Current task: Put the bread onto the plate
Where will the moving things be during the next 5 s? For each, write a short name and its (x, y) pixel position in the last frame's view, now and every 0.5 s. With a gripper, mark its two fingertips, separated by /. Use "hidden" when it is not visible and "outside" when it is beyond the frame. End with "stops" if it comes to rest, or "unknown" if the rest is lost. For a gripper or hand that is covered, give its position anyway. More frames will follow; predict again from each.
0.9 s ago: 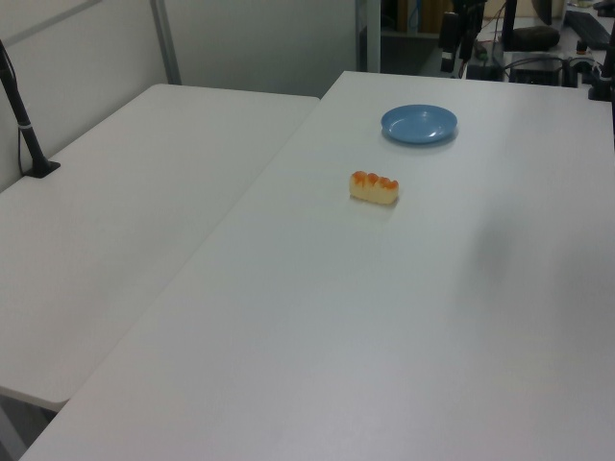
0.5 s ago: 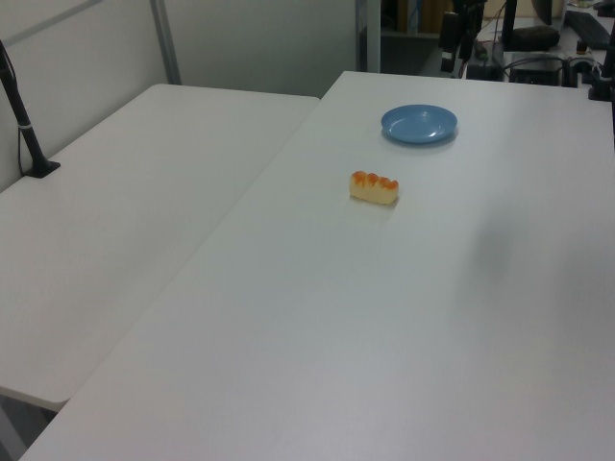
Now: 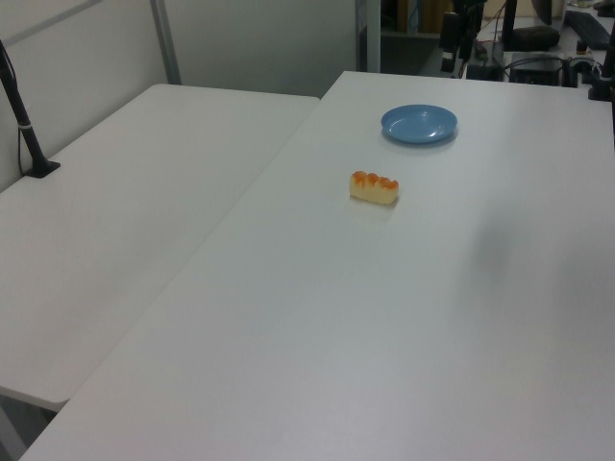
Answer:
yellow bread loaf: (374, 188) (374, 188) (374, 188) (374, 188) (374, 187) (377, 167) (412, 111) (414, 112) (412, 116) (412, 125) (412, 125)
gripper: (462, 59)/(446, 72) (445, 72)/(429, 87) (402, 107)/(386, 124) (386, 152)/(368, 173) (383, 175)/(369, 193) (381, 167)/(373, 176) (417, 105)/(412, 115) (420, 102)/(417, 111) (415, 111)/(411, 120) (419, 100)/(410, 121) (443, 59)/(427, 76)

